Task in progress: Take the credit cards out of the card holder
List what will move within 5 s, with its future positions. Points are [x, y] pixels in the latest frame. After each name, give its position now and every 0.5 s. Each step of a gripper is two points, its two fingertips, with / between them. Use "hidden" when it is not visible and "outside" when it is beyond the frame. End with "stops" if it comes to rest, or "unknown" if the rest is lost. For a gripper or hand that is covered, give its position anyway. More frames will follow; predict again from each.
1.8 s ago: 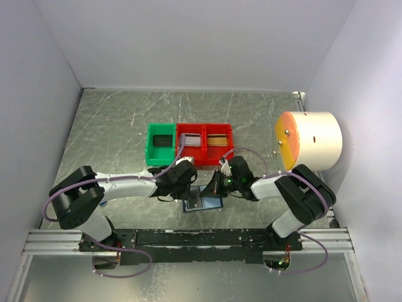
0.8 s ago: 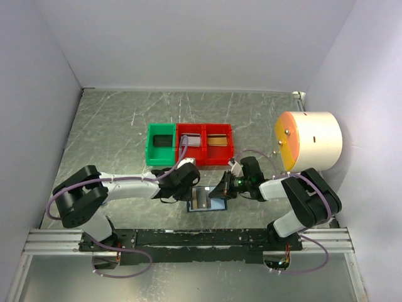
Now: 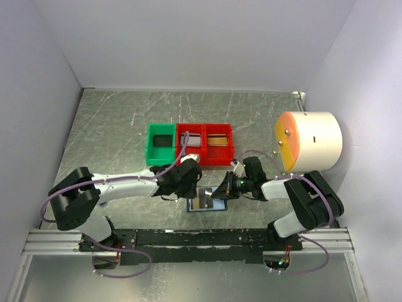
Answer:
black credit card: [205, 198] [205, 198] [205, 198] [207, 197] [208, 196] [208, 196] [213, 187] [217, 168] [200, 160] [174, 147] hidden
robot's left gripper: [192, 194]/[196, 195] [199, 200]/[200, 200] [199, 200]/[199, 200] [199, 200]/[199, 200] [199, 200]/[199, 200] [199, 200]/[199, 200] [198, 199]/[198, 199] [176, 182]/[190, 183] [118, 159]/[136, 153] [103, 159]/[121, 152] [96, 159]/[114, 150]
robot's right gripper: [212, 195]/[212, 196] [211, 195]/[211, 195] [208, 194]/[210, 196] [211, 194]/[211, 195] [208, 196]/[210, 197] [207, 196]/[208, 197] [212, 189]/[213, 189] [219, 167]/[220, 167] [200, 164]/[200, 163] [176, 142]/[177, 141] [162, 143]/[162, 142]

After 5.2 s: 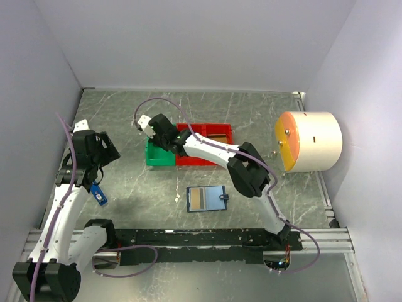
robot's right gripper: [163, 141]/[163, 140] [163, 139]/[163, 138] [164, 141]/[164, 139] [164, 143]/[165, 139] [165, 145]/[166, 138] [165, 146]/[167, 134] [163, 144]/[170, 130] [186, 155]/[201, 151] [193, 174]/[208, 174] [185, 186]/[201, 184] [188, 194]/[202, 193]

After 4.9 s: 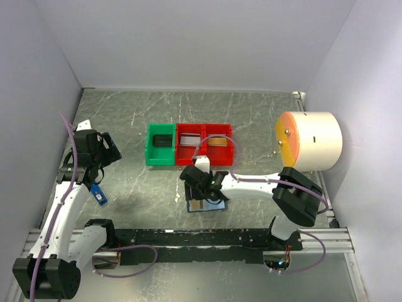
blue card holder: [207, 199] [207, 199] [206, 199] [204, 199] [203, 199] [201, 199] [199, 199] [199, 199] [196, 197] [189, 192] [189, 191]
gold credit card: [197, 199] [197, 199] [196, 199] [194, 199] [193, 198] [192, 198] [191, 198] [191, 198] [188, 194] [186, 190] [192, 190]
robot's left gripper: [98, 160]/[117, 152] [98, 160]/[117, 152] [103, 160]/[121, 152] [135, 168]/[148, 163] [166, 189]/[176, 187] [181, 199]/[186, 199] [186, 202]/[191, 202] [189, 203]/[191, 202] [186, 198]/[186, 198] [183, 194]/[185, 194] [188, 195]/[202, 197]
robot's right gripper: [188, 195]/[202, 193] [189, 194]/[205, 193] [190, 194]/[202, 194] [188, 194]/[198, 194] [188, 194]/[198, 194] [186, 193]/[197, 194] [186, 193]/[196, 194] [186, 193]/[196, 194] [189, 190]/[206, 192] [206, 186]/[222, 191] [204, 185]/[220, 190]

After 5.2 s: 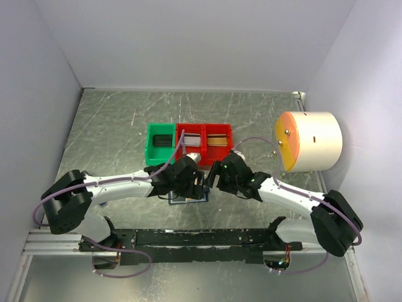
blue card holder: [188, 191] [188, 191] [188, 191] [188, 191] [188, 191] [188, 191] [188, 191] [188, 191] [188, 191] [187, 190] [178, 185]
gold credit card: [195, 190] [195, 190] [194, 190] [193, 190] [191, 190] [190, 189] [191, 190] [190, 190] [188, 190] [187, 189] [178, 183]
robot's left gripper: [190, 193]/[204, 196] [176, 194]/[189, 194] [183, 192]/[193, 191] [186, 194]/[193, 192] [186, 193]/[186, 193] [185, 193]/[185, 192] [188, 196]/[190, 195] [189, 194]/[189, 194] [185, 195]/[189, 193] [187, 192]/[187, 192] [178, 186]/[178, 186]
robot's right gripper: [205, 183]/[220, 188] [197, 185]/[200, 186] [199, 190]/[202, 191] [199, 191]/[201, 191] [198, 191]/[201, 191] [198, 191]/[201, 191] [198, 191]/[201, 192] [198, 191]/[200, 192] [197, 191]/[200, 192] [197, 191]/[199, 192] [199, 184]/[202, 184]

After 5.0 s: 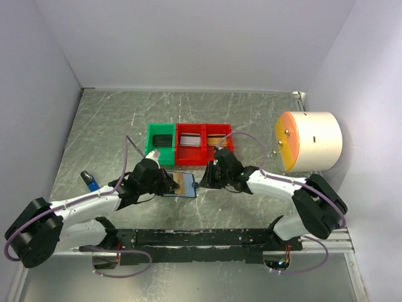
blue card holder: [178, 184] [176, 188] [176, 189] [175, 190] [172, 190] [172, 191] [172, 192] [172, 192] [172, 192] [175, 191] [177, 190]
gold credit card: [178, 183] [175, 187] [176, 189] [174, 189] [169, 189] [169, 190] [166, 189] [156, 183] [148, 179] [159, 175] [171, 171]
robot's left gripper: [178, 186]/[178, 186] [176, 189]/[176, 189] [175, 193]/[177, 192] [173, 192]/[173, 192] [169, 192]/[169, 192] [170, 193]/[171, 192] [167, 192]/[167, 192] [157, 185]/[157, 185] [148, 183]/[148, 183] [160, 181]/[160, 181] [171, 174]/[171, 174]
robot's right gripper: [199, 185]/[203, 186] [183, 183]/[186, 183] [179, 190]/[183, 190] [180, 190]/[184, 191] [180, 190]/[184, 190] [179, 189]/[183, 189] [177, 191]/[181, 190] [177, 188]/[181, 188] [165, 192]/[169, 191] [177, 180]/[186, 180] [192, 162]/[201, 162]

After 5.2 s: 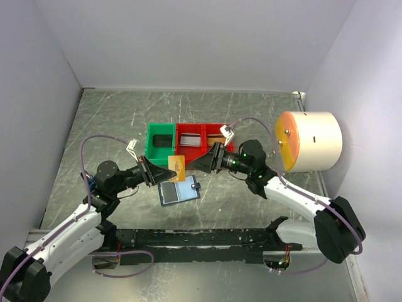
gold credit card: [177, 169] [179, 168] [185, 161] [196, 153] [217, 147] [217, 142] hidden hidden hidden hidden [214, 142]
robot's left gripper: [175, 173]/[175, 173] [177, 173]/[177, 173] [174, 168]/[179, 168] [154, 160]/[169, 160] [133, 159]/[153, 158] [117, 157]/[137, 153] [116, 156]/[136, 152] [117, 156]/[136, 152] [117, 156]/[136, 152] [117, 156]/[136, 153] [126, 158]/[143, 155]
robot's right gripper: [189, 164]/[194, 163] [179, 167]/[180, 167] [181, 160]/[181, 160] [195, 152]/[196, 152] [216, 146]/[217, 146] [219, 138]/[220, 138] [218, 135]/[219, 134] [217, 133]/[218, 132] [216, 141]/[217, 138] [215, 147]/[219, 135] [210, 129]/[219, 124]

